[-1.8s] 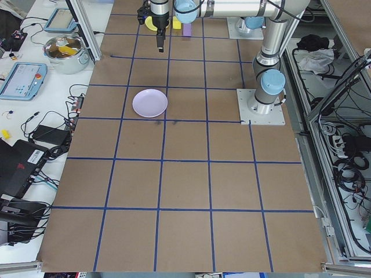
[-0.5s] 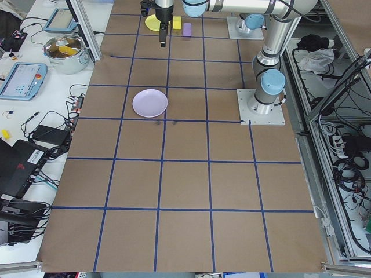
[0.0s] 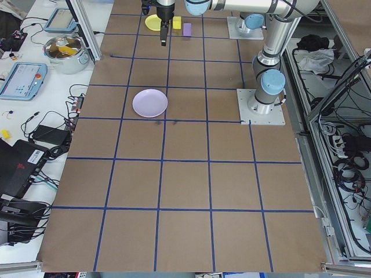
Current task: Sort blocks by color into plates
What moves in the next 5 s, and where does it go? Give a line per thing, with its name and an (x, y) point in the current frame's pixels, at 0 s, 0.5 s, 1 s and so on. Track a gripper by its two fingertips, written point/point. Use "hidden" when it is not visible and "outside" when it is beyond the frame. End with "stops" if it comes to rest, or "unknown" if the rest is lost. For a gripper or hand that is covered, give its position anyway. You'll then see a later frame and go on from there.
yellow block: (177, 23) (177, 23) (177, 23) (177, 23) (176, 22) (171, 20) (167, 18) (162, 17) (160, 20) (159, 22) (158, 23)
right gripper: outside outside outside outside (174, 24)/(174, 19) (170, 21)/(170, 17) (165, 18)/(165, 14) (161, 17)/(161, 13) (159, 19)/(159, 15) (166, 20)/(166, 17) (178, 21)/(177, 18)

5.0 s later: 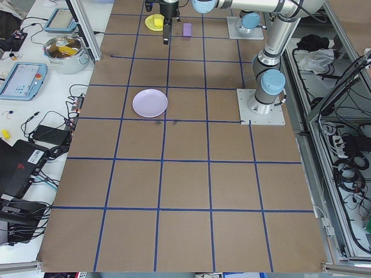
purple block: (187, 30) (188, 30) (188, 30) (189, 30) (184, 37) (179, 44) (177, 52) (180, 61) (182, 66) (182, 68) (182, 71)
left gripper: (166, 45)/(166, 41) (165, 46)/(166, 42) (165, 47)/(165, 43) (165, 48)/(165, 44) (165, 48)/(165, 45) (165, 49)/(165, 46) (166, 51)/(166, 48) (169, 55)/(169, 52) (170, 57)/(170, 54) stops
right gripper: (179, 21)/(178, 18) (182, 25)/(181, 21) (184, 29)/(184, 24) (187, 32)/(186, 28) (181, 39)/(182, 34) (176, 45)/(177, 41) (173, 53)/(175, 48) (177, 63)/(179, 58) (177, 61)/(179, 56) (177, 53)/(178, 49) (176, 46)/(177, 42)

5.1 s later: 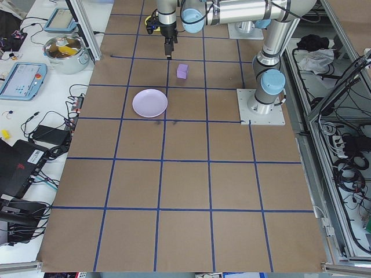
purple block: (183, 71) (183, 71) (183, 71) (183, 71) (183, 71) (183, 71) (183, 71) (183, 70) (179, 72) (169, 79) (158, 85)
left gripper: (169, 60)/(169, 56) (171, 55)/(171, 52) (173, 58)/(173, 54) (175, 65)/(174, 61) (177, 69)/(177, 65) (179, 72)/(179, 67) (180, 75)/(180, 69) (181, 74)/(181, 68) (177, 76)/(178, 70) (166, 82)/(166, 77) (154, 89)/(155, 84)

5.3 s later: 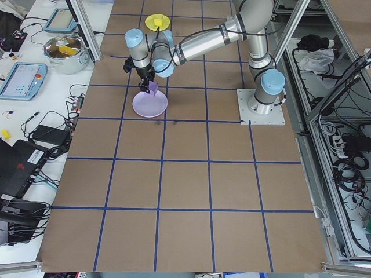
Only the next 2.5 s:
purple block: (152, 89) (149, 96) (147, 102) stops
left gripper: (148, 93)/(149, 87) (146, 98)/(146, 93) (146, 97)/(146, 92) (153, 81)/(153, 76) (160, 65)/(160, 60) (165, 54)/(165, 50)

